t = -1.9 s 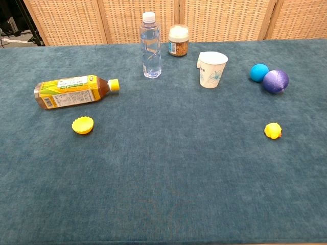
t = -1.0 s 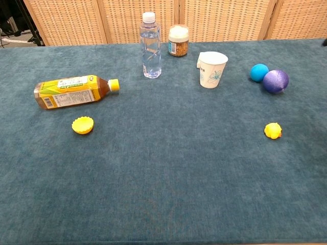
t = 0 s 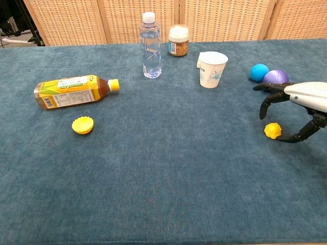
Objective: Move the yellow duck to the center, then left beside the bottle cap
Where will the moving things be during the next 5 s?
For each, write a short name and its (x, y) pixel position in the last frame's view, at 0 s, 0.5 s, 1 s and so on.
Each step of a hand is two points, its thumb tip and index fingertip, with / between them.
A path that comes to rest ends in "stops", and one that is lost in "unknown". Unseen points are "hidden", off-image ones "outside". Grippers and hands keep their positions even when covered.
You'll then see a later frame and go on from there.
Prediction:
yellow rubber duck: (273, 131) (273, 129) (272, 127) (246, 110) (196, 102) (166, 122) (164, 141) stops
right robot hand: (276, 138)/(262, 118) (275, 137)/(263, 124) (273, 134)/(264, 124) (249, 118)/(237, 107) (199, 111)/(187, 99) (167, 130)/(157, 119) (168, 145)/(158, 133) (188, 125)/(168, 106) (238, 80)/(211, 51) outside outside

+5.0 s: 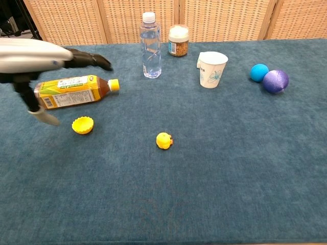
yellow rubber duck: (164, 141) (164, 141) (164, 141) (163, 141) (158, 133) (128, 104) (82, 100) (74, 111) (79, 119) (80, 121) (81, 123)
left robot hand: (59, 123)/(111, 70) (121, 138)/(156, 112) (148, 141)/(170, 128) (156, 144)/(171, 137) (153, 135)/(166, 130) (122, 106)/(135, 100) (76, 103)/(90, 96) (68, 114)/(81, 106) (72, 121)/(86, 113) (67, 121)/(82, 106) (40, 106)/(61, 57)

